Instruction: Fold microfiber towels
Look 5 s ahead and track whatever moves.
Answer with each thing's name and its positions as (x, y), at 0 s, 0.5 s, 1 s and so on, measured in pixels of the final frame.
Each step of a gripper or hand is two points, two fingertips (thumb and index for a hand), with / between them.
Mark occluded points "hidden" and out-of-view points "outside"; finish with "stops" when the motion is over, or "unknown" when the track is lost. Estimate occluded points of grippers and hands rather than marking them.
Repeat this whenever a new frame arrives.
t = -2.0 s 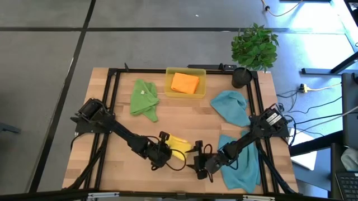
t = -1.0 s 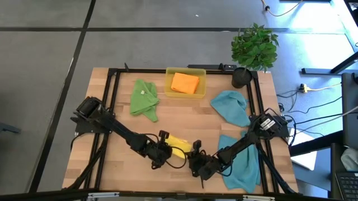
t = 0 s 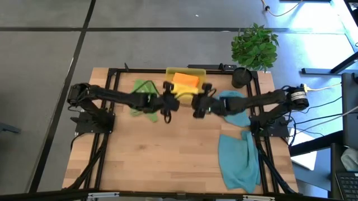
yellow towel: (185, 92) (186, 70) (186, 69) (188, 73) (188, 75) (188, 79) (187, 85) (186, 87) stops
hand on the left: outside (150, 194)/(143, 193) (155, 180)/(149, 178) (159, 185)/(153, 182) (159, 189)/(153, 186) (159, 193)/(153, 190) (159, 197)/(152, 195) outside outside outside outside
hand on the right: outside outside (216, 190)/(220, 185) (215, 191)/(219, 187) (215, 193)/(220, 189) (214, 196)/(219, 193) (213, 199)/(218, 197) outside outside outside outside
robot's left gripper: (176, 94)/(176, 94) (177, 73)/(177, 73) (179, 71)/(179, 71) (179, 76)/(179, 76) (180, 80)/(180, 80) (179, 82)/(179, 82) (180, 89)/(179, 91) (176, 89)/(175, 93) (182, 89)/(181, 94) (178, 82)/(178, 87) (169, 86)/(169, 90)
robot's right gripper: (192, 94)/(192, 94) (194, 73)/(194, 73) (195, 72)/(195, 72) (195, 76)/(195, 76) (195, 80)/(195, 79) (193, 81)/(193, 81) (194, 90)/(194, 89) (196, 95)/(196, 88) (193, 96)/(193, 88) (193, 94)/(193, 92) (202, 96)/(202, 95)

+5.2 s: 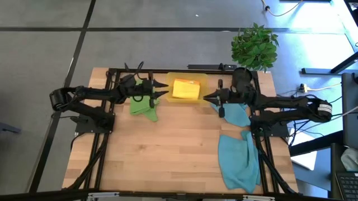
blue towel: (231, 108) (231, 108) (231, 108) (231, 108) (231, 108) (231, 108) (231, 108) (229, 110) (219, 113) (208, 116) (200, 118)
robot's left gripper: (169, 87)/(169, 92) (170, 97)/(170, 102) (164, 98)/(165, 102) (161, 107)/(162, 111) (163, 114)/(164, 118) (177, 111)/(178, 116) (177, 111)/(177, 116) (177, 111)/(177, 116) (179, 116)/(179, 122) (181, 122)/(180, 128) (180, 109)/(181, 114)
robot's right gripper: (203, 99)/(203, 97) (202, 106)/(201, 104) (200, 113)/(200, 111) (201, 115)/(201, 113) (201, 115)/(201, 113) (214, 113)/(215, 111) (218, 114)/(222, 107) (220, 113)/(220, 113) (208, 121)/(208, 121) (204, 119)/(204, 119) (202, 112)/(202, 112)

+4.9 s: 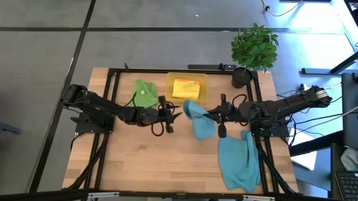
blue towel: (200, 119) (199, 115) (199, 111) (199, 109) (199, 109) (199, 109) (199, 109) (194, 113) (187, 119) (181, 125) (179, 125)
robot's left gripper: (180, 107)/(182, 113) (181, 110)/(183, 116) (186, 109)/(188, 114) (186, 104)/(189, 112) (187, 104)/(190, 112) (192, 105)/(196, 113) (189, 102)/(192, 107) (185, 107)/(185, 107) (176, 107)/(176, 107) (174, 116)/(174, 116) (174, 110)/(174, 110)
robot's right gripper: (202, 114)/(202, 114) (202, 107)/(202, 107) (201, 105)/(202, 104) (201, 105)/(202, 104) (201, 105)/(201, 104) (201, 105)/(201, 104) (201, 106)/(201, 106) (204, 111)/(204, 111) (209, 110)/(210, 107) (206, 119)/(207, 113) (189, 136)/(188, 129)

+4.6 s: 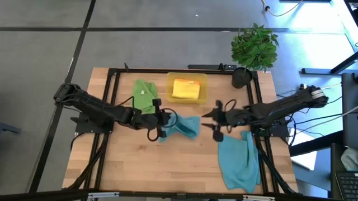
blue towel: (180, 126) (179, 124) (178, 124) (178, 124) (179, 124) (179, 123) (179, 123) (180, 123) (180, 123) (184, 122) (190, 117)
robot's left gripper: (174, 114)/(174, 114) (174, 110)/(174, 110) (174, 109)/(174, 109) (173, 109)/(173, 109) (173, 107)/(173, 107) (173, 106)/(173, 106) (173, 106)/(173, 106) (173, 107)/(173, 107) (174, 111)/(174, 111) (173, 109)/(173, 109) (170, 103)/(170, 103)
robot's right gripper: (201, 125)/(202, 118) (187, 135)/(187, 129) (178, 131)/(179, 125) (182, 137)/(182, 136) (189, 138)/(189, 137) (191, 142)/(191, 140) (186, 145)/(187, 140) (184, 133)/(188, 128) (186, 132)/(187, 131) (197, 127)/(197, 127) (213, 125)/(213, 125)

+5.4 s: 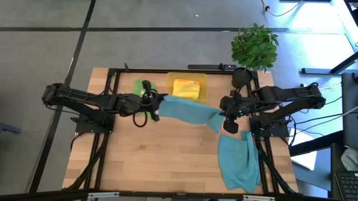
blue towel: (191, 113) (189, 106) (189, 106) (187, 113) (182, 129) (181, 135) (179, 139) stops
robot's left gripper: (168, 94)/(168, 94) (165, 87)/(165, 87) (163, 82)/(163, 82) (160, 107)/(160, 107) (150, 135)/(150, 135) (146, 144)/(145, 147) (147, 153)/(146, 157) (153, 157)/(152, 162) (152, 155)/(152, 160) (144, 155)/(145, 160) (145, 150)/(148, 157)
robot's right gripper: (221, 115)/(221, 115) (223, 110)/(223, 110) (226, 97)/(226, 97) (219, 122)/(219, 122) (204, 154)/(204, 154) (203, 161)/(202, 154) (201, 175)/(199, 167) (199, 170)/(198, 162) (193, 148)/(194, 141) (193, 147)/(194, 140) (192, 145)/(194, 138)

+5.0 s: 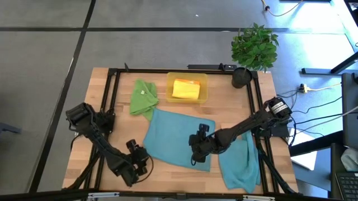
blue towel: (179, 140) (180, 138) (179, 138) (179, 139) (179, 139) (179, 139) (179, 140) (179, 141) (180, 139) (183, 143) (182, 150)
robot's left gripper: (145, 150)/(148, 157) (140, 142)/(145, 149) (135, 139)/(139, 147) (141, 142)/(143, 149) (143, 137)/(144, 144) (147, 155)/(144, 161) (141, 157)/(139, 163) (148, 147)/(147, 153) (149, 148)/(150, 152) (150, 133)/(151, 138) (153, 122)/(153, 127)
robot's right gripper: (192, 145)/(194, 138) (192, 145)/(194, 138) (192, 145)/(194, 138) (193, 146)/(194, 139) (193, 147)/(194, 139) (193, 147)/(194, 140) (196, 146)/(197, 139) (201, 134)/(203, 127) (210, 126)/(211, 122) (215, 143)/(216, 141) (207, 166)/(207, 164)

